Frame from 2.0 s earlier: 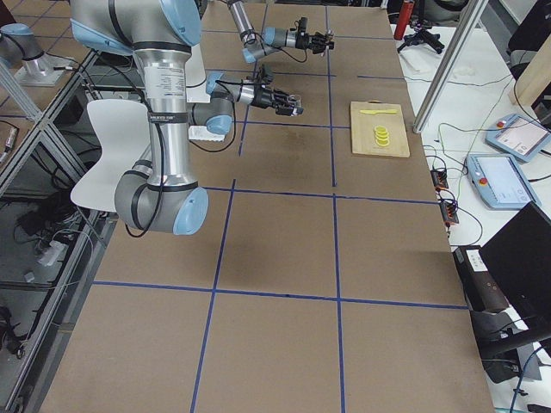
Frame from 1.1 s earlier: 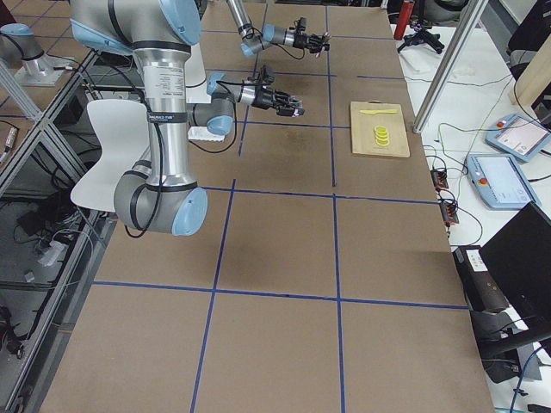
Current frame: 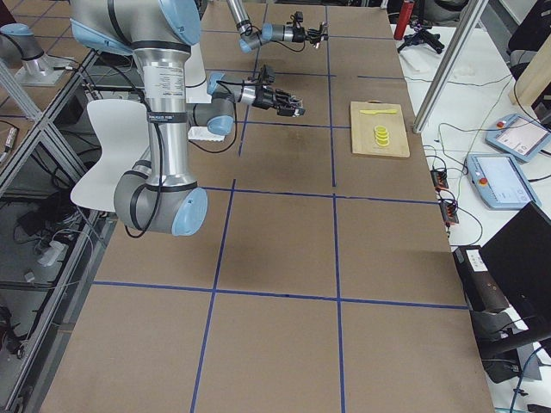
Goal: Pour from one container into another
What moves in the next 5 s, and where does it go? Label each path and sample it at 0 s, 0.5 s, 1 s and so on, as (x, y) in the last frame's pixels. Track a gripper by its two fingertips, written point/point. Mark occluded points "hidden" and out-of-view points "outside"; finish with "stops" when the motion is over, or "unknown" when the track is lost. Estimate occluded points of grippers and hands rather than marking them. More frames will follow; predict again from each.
steel jigger: (320, 35) (320, 38) (320, 38) (319, 38) (317, 41) (315, 44) (313, 46) (311, 49) (309, 51) stops
small clear glass cup: (296, 107) (296, 107) (296, 107) (296, 108) (297, 108) (297, 108) (297, 109) (297, 110) (297, 112) (296, 117) (295, 125)
robot's left gripper: (325, 41)/(326, 42) (325, 43)/(325, 44) (324, 40)/(325, 41) (323, 42)/(324, 44) (322, 45)/(323, 47) (319, 48)/(320, 49) (316, 52)/(316, 54) stops
robot's right gripper: (302, 106)/(304, 113) (302, 106)/(304, 113) (302, 106)/(304, 113) (302, 106)/(304, 113) (302, 106)/(304, 113) (302, 107)/(304, 113) (302, 107)/(305, 114) (302, 109)/(304, 115) (302, 110)/(304, 116) (302, 115)/(304, 121) (301, 126)/(302, 133)

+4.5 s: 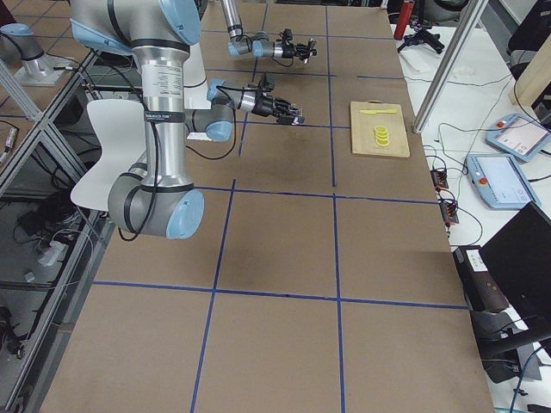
small clear glass cup: (296, 116) (295, 124) (294, 131) (293, 135) (293, 138) (293, 140) (293, 140) (292, 149) (290, 164) (287, 173) (284, 182)
robot's left gripper: (314, 55)/(314, 57) (313, 55)/(314, 58) (313, 55)/(314, 58) (312, 54)/(314, 60) (309, 56)/(311, 65) (305, 59)/(307, 67) (302, 54)/(303, 62) (296, 51)/(297, 60) (292, 50)/(292, 58) (289, 48)/(288, 55) (284, 44)/(283, 50)
robot's right gripper: (302, 114)/(304, 120) (301, 125)/(302, 132) (300, 130)/(302, 137) (300, 134)/(301, 141) (299, 138)/(300, 146) (299, 140)/(300, 147) (299, 140)/(300, 147) (299, 146)/(299, 153) (297, 164)/(297, 171) (295, 178)/(293, 187) (291, 183)/(289, 193)

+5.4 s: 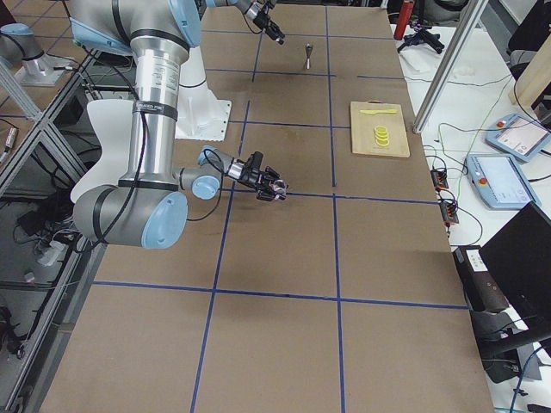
robot's left gripper: (282, 42)/(281, 48) (282, 42)/(281, 47) (282, 42)/(281, 47) (282, 42)/(281, 47) (282, 42)/(280, 47) (274, 38)/(272, 43) (273, 30)/(270, 35) (277, 37)/(274, 44) (292, 33)/(287, 40) (318, 14)/(311, 23) outside/(322, 5)
robot's right gripper: (287, 189)/(285, 198) (288, 190)/(286, 200) (289, 192)/(287, 201) (289, 187)/(285, 205) (286, 184)/(282, 202) (274, 184)/(270, 201) (264, 178)/(260, 196) (264, 172)/(261, 191) (277, 179)/(278, 202) (287, 200)/(292, 224) (280, 226)/(288, 251)

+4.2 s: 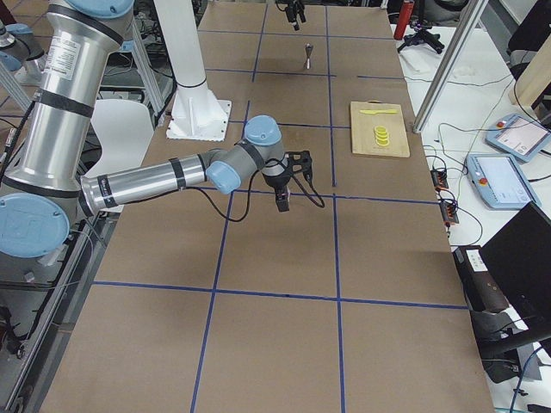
robot's left gripper: (302, 27)/(296, 35) (325, 7)/(318, 16) outside/(321, 0) outside outside/(316, 0) outside stops
robot's right gripper: (283, 186)/(286, 210) (284, 210)/(292, 234) (278, 229)/(285, 256) (281, 233)/(288, 260) (279, 240)/(283, 268) (278, 243)/(280, 273) (277, 248)/(278, 279) (277, 259)/(277, 289) (287, 272)/(286, 303) (296, 271)/(294, 302) (299, 267)/(298, 299)

